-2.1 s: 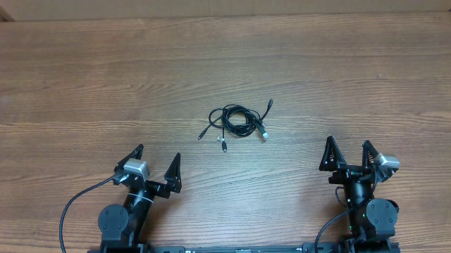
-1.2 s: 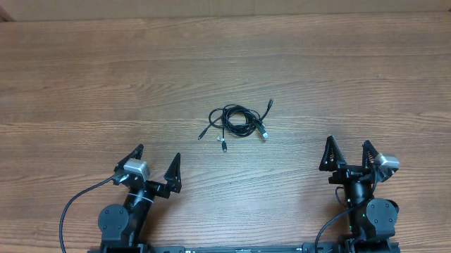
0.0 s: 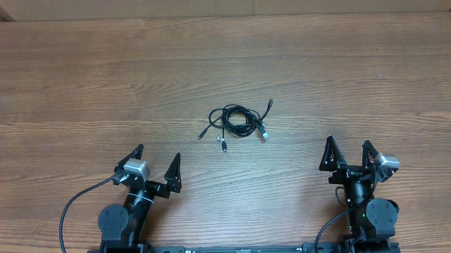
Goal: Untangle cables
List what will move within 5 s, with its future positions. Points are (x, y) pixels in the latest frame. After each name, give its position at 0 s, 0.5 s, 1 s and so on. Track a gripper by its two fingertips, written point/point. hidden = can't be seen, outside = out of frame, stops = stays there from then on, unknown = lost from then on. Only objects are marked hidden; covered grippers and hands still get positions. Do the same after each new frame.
robot's left gripper: (144, 146)/(178, 154) (144, 146)/(178, 154) (144, 146)/(178, 154) (144, 146)/(178, 154) (148, 151)/(181, 156) (148, 148)/(181, 152) (147, 132)/(180, 132) (150, 128)/(183, 128) (178, 101)/(207, 102) (210, 110)/(232, 117) (226, 118)/(234, 122)
robot's right gripper: (332, 138)/(365, 142) (332, 138)/(365, 142) (332, 138)/(365, 142) (332, 138)/(365, 142) (332, 138)/(365, 142) (332, 138)/(365, 142) (332, 138)/(365, 142) (332, 138)/(364, 142) (324, 145)/(356, 149) (327, 141)/(360, 148) (317, 143)/(349, 149)

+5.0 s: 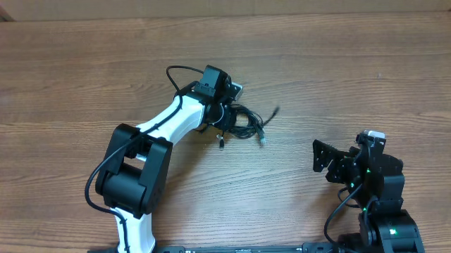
tangled black cable bundle: (239, 124) (246, 128) (273, 139) (291, 141) (290, 139) (283, 134) (284, 130) (286, 126) (278, 121) (257, 115) (268, 126)
robot's left gripper: (226, 118)/(234, 122) (240, 118)/(240, 118) (276, 128)/(276, 129) (287, 129)/(287, 130) (287, 130)/(287, 130) (266, 106)/(266, 106) (259, 112)/(263, 112) (273, 120)/(282, 123) (275, 107)/(275, 107) (242, 99)/(243, 99) (264, 112)/(264, 112)
robot's right gripper: (317, 143)/(349, 149) (312, 140)/(335, 143) (310, 144)/(323, 145) (302, 150)/(311, 152) (307, 153)/(307, 153) (295, 150)/(295, 150) (283, 140)/(283, 140) (283, 127)/(283, 127) (283, 127)/(284, 126) (289, 143)/(308, 157) (302, 125)/(329, 129)

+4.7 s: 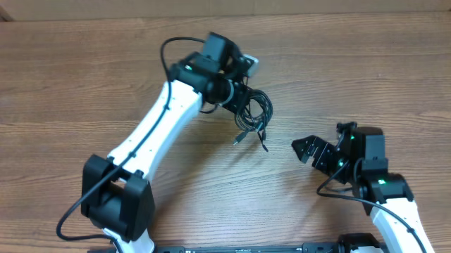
tangled black cable bundle: (253, 115) (278, 133) (281, 136) (283, 136) (278, 122) (274, 113) (277, 118) (280, 123) (277, 121) (274, 119) (266, 111)
robot's left gripper: (248, 102)/(249, 102) (273, 118)/(274, 118) (279, 120)/(280, 120) (279, 121)/(280, 122) (261, 101)/(261, 101) (241, 96)/(241, 96) (248, 86)/(248, 86) (273, 103)/(274, 103) (257, 97)/(258, 97) (272, 103)/(273, 104) (246, 83)/(246, 83)
robot's right gripper: (296, 142)/(321, 155) (304, 127)/(322, 128) (297, 133)/(306, 134) (298, 137)/(298, 137) (279, 144)/(279, 144) (317, 126)/(317, 126) (309, 130)/(315, 134) (289, 130)/(297, 130) (289, 129)/(296, 128) (281, 135)/(282, 134) (312, 157)/(313, 157)

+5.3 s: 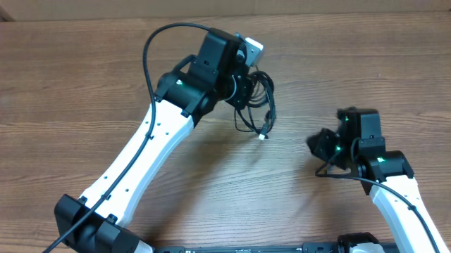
tangled black cable bundle: (256, 100) (272, 117) (264, 136) (257, 135) (258, 134) (257, 134) (255, 135) (254, 136) (254, 132) (253, 136) (263, 144)
robot's left gripper: (249, 83)/(250, 83) (265, 93)/(265, 93) (259, 114)/(260, 114) (256, 110)/(257, 110) (260, 107)/(260, 107) (252, 101)/(256, 103) (235, 90)/(235, 90) (230, 93)/(236, 96) (249, 98)/(261, 107) (255, 103)/(261, 108) (230, 99)/(247, 108)
robot's right gripper: (305, 138)/(311, 140) (279, 131)/(282, 131) (285, 116)/(294, 116) (274, 124)/(282, 120) (270, 131)/(275, 123) (274, 127)/(274, 127) (292, 134)/(292, 134) (274, 118)/(274, 118) (274, 111)/(274, 111) (273, 112)/(274, 110) (299, 141)/(327, 156)

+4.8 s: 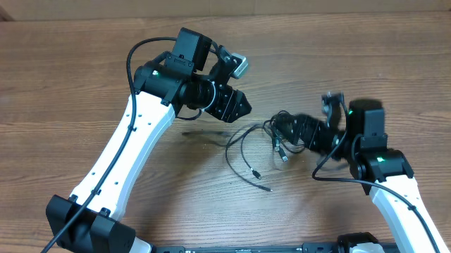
robot's left gripper: (234, 102)/(249, 110) (243, 110)/(259, 118) (269, 99)/(285, 106) (270, 122)/(283, 125) (280, 127)/(281, 127) (285, 117)/(285, 117) (294, 118)/(294, 118) (296, 122)/(296, 122) (296, 126)/(297, 126) (303, 127)/(303, 127) (305, 126)/(306, 126)
robot's right gripper: (279, 126)/(300, 135) (315, 143)/(343, 165) (321, 140)/(345, 166) (319, 142)/(343, 167) (317, 140)/(341, 165) (304, 132)/(318, 144) (300, 123)/(308, 132) (302, 120)/(305, 124) (304, 116)/(307, 119) (306, 116)/(308, 118) (303, 114)/(307, 119)

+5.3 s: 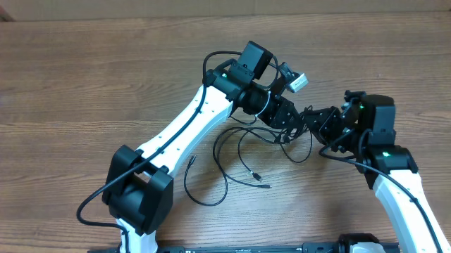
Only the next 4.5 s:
tangled black cable bundle: (261, 145) (232, 137) (214, 132) (211, 132) (211, 132) (211, 132) (215, 131) (234, 120) (251, 123) (257, 126)
robot's left gripper: (303, 125)/(303, 125) (243, 98)/(243, 98) (191, 87)/(198, 87) (191, 89)/(211, 92) (192, 85)/(207, 86) (196, 96)/(205, 97) (205, 98)/(205, 98) (238, 73)/(238, 73) (266, 86)/(266, 87) (273, 91)/(273, 91)
robot's right gripper: (302, 117)/(303, 118) (306, 129)/(306, 129) (299, 105)/(299, 105) (320, 137)/(323, 140) (318, 140)/(322, 143) (316, 143)/(320, 146) (315, 143)/(319, 146) (294, 122)/(299, 126) (274, 112)/(281, 114) (283, 107)/(283, 108)

